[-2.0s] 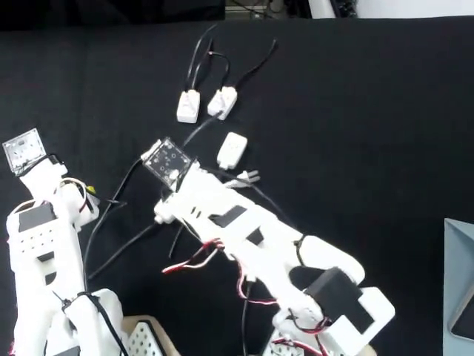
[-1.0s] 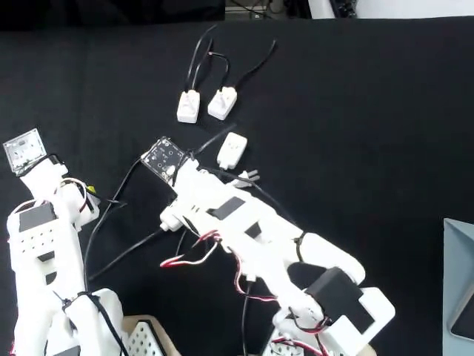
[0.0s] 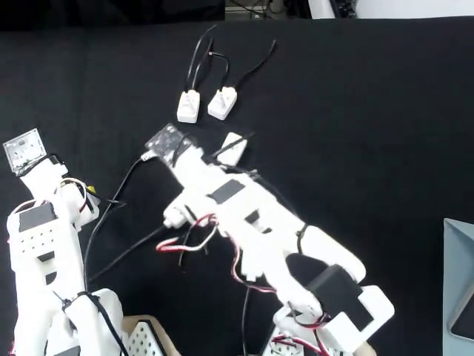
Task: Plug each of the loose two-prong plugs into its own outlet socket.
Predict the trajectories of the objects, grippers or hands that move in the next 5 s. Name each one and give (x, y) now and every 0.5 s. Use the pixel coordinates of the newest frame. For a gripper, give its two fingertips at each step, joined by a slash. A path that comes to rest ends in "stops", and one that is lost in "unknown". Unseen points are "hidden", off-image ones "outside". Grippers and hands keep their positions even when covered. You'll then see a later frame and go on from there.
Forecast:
white outlet socket with black cord: (181, 209) (190, 196) (193, 191) (193, 193) (193, 194) (194, 194) (194, 194) (194, 194) (192, 191) (179, 174) (150, 141)
left gripper: (80, 188)/(93, 188) (80, 188)/(93, 188) (80, 188)/(93, 188) (80, 188)/(93, 188) (80, 188)/(93, 188) (80, 188)/(93, 188) (108, 188)/(130, 192) (147, 189)/(173, 203) (178, 181)/(200, 200) (172, 164)/(192, 178) (141, 132)/(161, 141)
right gripper: (184, 202)/(197, 194) (193, 190)/(207, 183) (196, 186)/(211, 178) (195, 188)/(211, 178) (194, 189)/(212, 179) (194, 191)/(213, 179) (234, 198)/(254, 189) (293, 202)/(314, 200) (293, 202)/(314, 200) (293, 203)/(314, 200) (291, 205)/(311, 202)

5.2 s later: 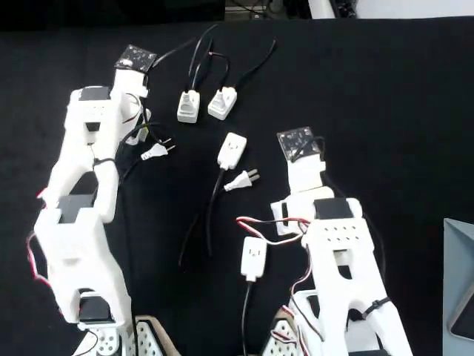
white two-prong plug with black cord: (156, 151) (156, 151) (156, 151) (156, 151) hidden hidden hidden hidden hidden (179, 214) hidden
left gripper: (129, 119)/(149, 126) (126, 114)/(148, 122) (127, 124)/(161, 139) (145, 138)/(173, 151) (169, 152)/(182, 158) (183, 174)/(192, 179) (182, 196)/(194, 204) (174, 213)/(190, 225) (139, 215)/(159, 224) (88, 206)/(111, 209) (73, 204)/(96, 204)
right gripper: (290, 206)/(310, 202) (290, 206)/(310, 202) (290, 206)/(310, 202) (290, 208)/(310, 204) (291, 207)/(312, 204) (293, 207)/(313, 204) (292, 207)/(313, 204) (291, 208)/(312, 205) (265, 212)/(284, 204) (222, 219)/(239, 203) (202, 221)/(216, 203)

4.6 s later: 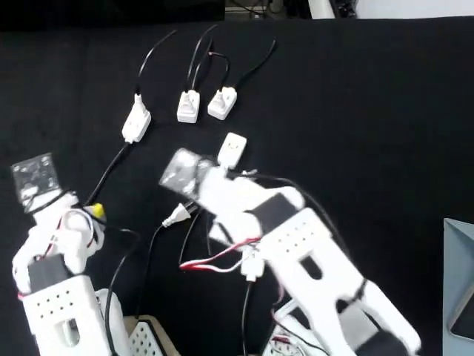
white two-prong plug with black cord: (179, 214) hidden hidden hidden hidden hidden hidden hidden (204, 174) (203, 186) (204, 192)
left gripper: (78, 205)/(101, 206) (72, 204)/(95, 204) (66, 204)/(89, 201) (61, 204)/(84, 199) (61, 204)/(85, 199) (62, 205)/(86, 200) (66, 202)/(91, 198) (85, 189)/(117, 184) (117, 169)/(148, 167) (157, 158)/(183, 166) (163, 159)/(190, 167)
right gripper: (213, 220)/(230, 203) (199, 221)/(212, 203) (184, 222)/(195, 204) (173, 222)/(181, 205) (174, 221)/(181, 207) (176, 214)/(182, 204) (179, 195)/(188, 186) (192, 186)/(203, 180) (195, 179)/(210, 175) (193, 189)/(208, 183) (194, 194)/(208, 186)

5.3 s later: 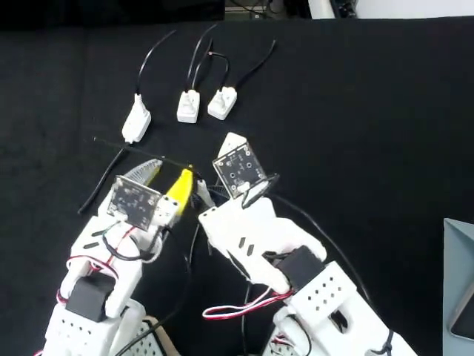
white two-prong plug with black cord: (205, 194) (231, 183) (256, 173) (273, 170) (287, 170) (301, 169) stops
left gripper: (162, 159)/(190, 167) (148, 161)/(177, 167) (135, 162)/(163, 168) (150, 164)/(176, 170) (176, 166)/(198, 174) (203, 169)/(221, 178) (215, 174)/(225, 181) (218, 172)/(227, 178) (218, 167)/(227, 172) (218, 165)/(230, 172) (215, 162)/(227, 169)
right gripper: (195, 195)/(209, 188) (220, 186)/(235, 180) (246, 177)/(261, 173) (263, 172)/(278, 170) (276, 168)/(292, 167) (290, 165)/(305, 165) stops

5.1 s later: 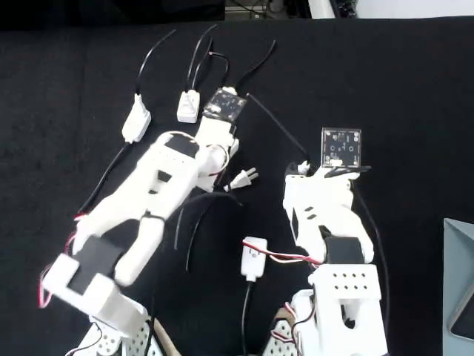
white two-prong plug with black cord: (304, 171) (304, 171) (298, 174) (297, 174) (297, 174) (297, 175) (296, 177) (295, 177) (292, 178) (249, 190) (203, 199)
white outlet socket with black cord: (224, 151) (202, 143) (133, 169) (124, 170) (124, 169) (123, 171) (127, 173) (147, 191) (167, 220) stops
left gripper: (213, 161)/(225, 168) (185, 154)/(197, 162) (129, 155)/(158, 169) (121, 161)/(152, 174) (116, 165)/(141, 173) (113, 159)/(138, 166) (120, 165)/(143, 173) (140, 182)/(165, 193) (158, 208)/(182, 222) (116, 188)/(143, 193) (83, 185)/(107, 182)
right gripper: (293, 166)/(308, 166) (293, 166)/(308, 166) (287, 169)/(304, 168) (287, 169)/(303, 168) (287, 169)/(303, 168) (286, 171)/(303, 170) (286, 173)/(302, 172) (285, 173)/(301, 172) (281, 174)/(298, 173) (237, 190)/(254, 185) (193, 203)/(207, 195)

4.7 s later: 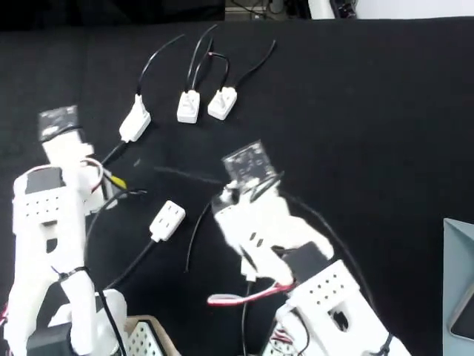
white two-prong plug with black cord: (230, 196) (185, 201) (174, 203) (170, 203) (170, 202) (170, 202) (173, 207) (176, 210) (181, 210) (187, 208) hidden
white outlet socket with black cord: (167, 220) (167, 220) (167, 220) (167, 220) (167, 220) (168, 222) (171, 228) (174, 232) (178, 233) (182, 234) (182, 234)
left gripper: (98, 182)/(125, 184) (72, 186)/(96, 181) stops
right gripper: (217, 199)/(233, 192) (176, 205)/(190, 197) (165, 209)/(178, 200) (162, 209)/(175, 200) (162, 208)/(175, 199) (161, 209)/(175, 200) (165, 214)/(178, 205) (168, 217)/(182, 208) (173, 218)/(187, 209) (180, 217)/(193, 208) (182, 217)/(196, 208)

